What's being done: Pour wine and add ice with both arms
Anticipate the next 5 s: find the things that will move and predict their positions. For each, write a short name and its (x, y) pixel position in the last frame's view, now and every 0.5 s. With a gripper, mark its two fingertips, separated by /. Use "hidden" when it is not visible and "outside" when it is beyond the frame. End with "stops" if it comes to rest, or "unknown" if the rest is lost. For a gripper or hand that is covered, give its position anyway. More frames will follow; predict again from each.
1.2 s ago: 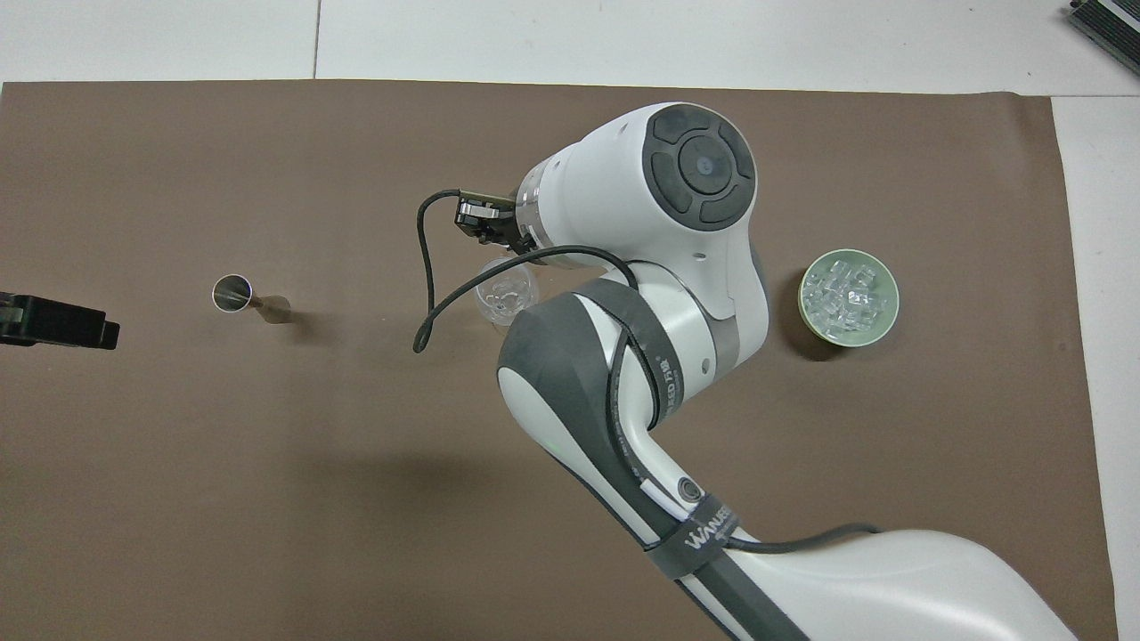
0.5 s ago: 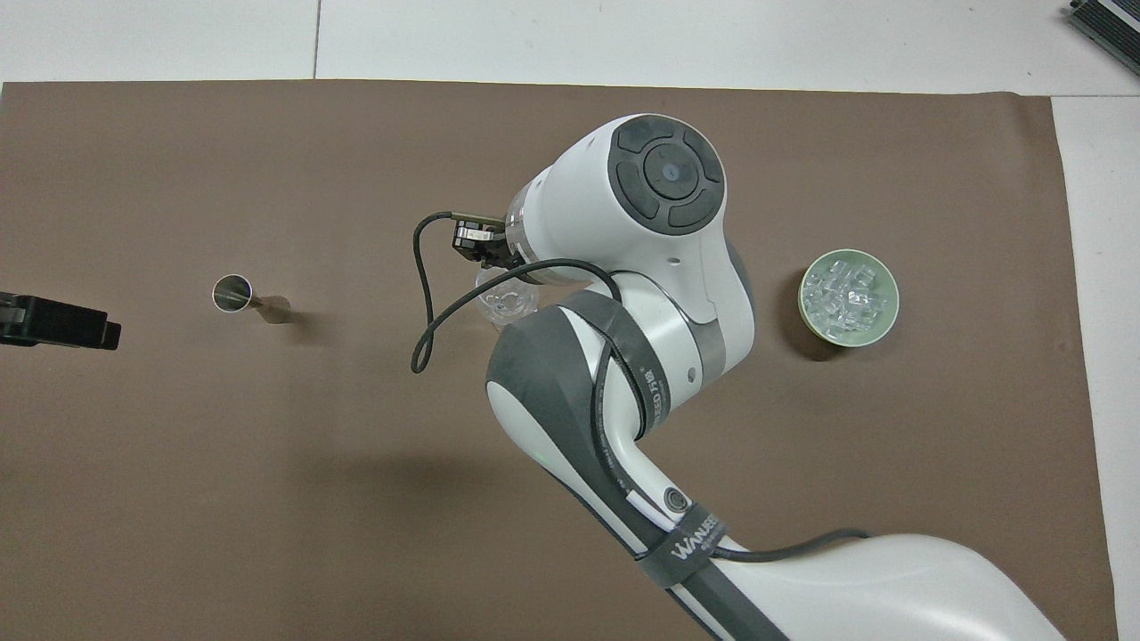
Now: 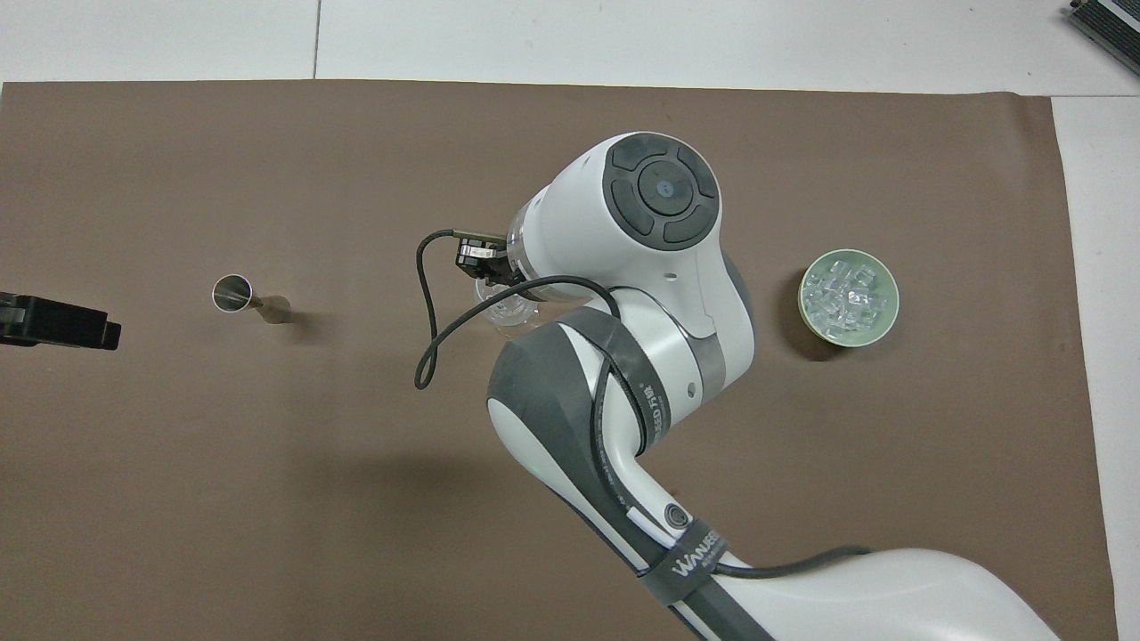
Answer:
robot's left gripper: (108, 336)/(6, 328) (108, 336)/(6, 328) (108, 336)/(6, 328) (108, 336)/(6, 328) (110, 339)/(8, 329) (110, 355)/(8, 342) (101, 354)/outside (84, 354)/outside stops
robot's right gripper: (516, 282)/(494, 277) (517, 283)/(493, 277) (522, 284)/(488, 276) (532, 275)/(494, 265) (622, 242)/(540, 222) (753, 222)/(667, 210) (910, 248)/(819, 248) (981, 274)/(892, 283) (976, 300)/(888, 310) (981, 299)/(892, 308) (1011, 288)/(919, 295)

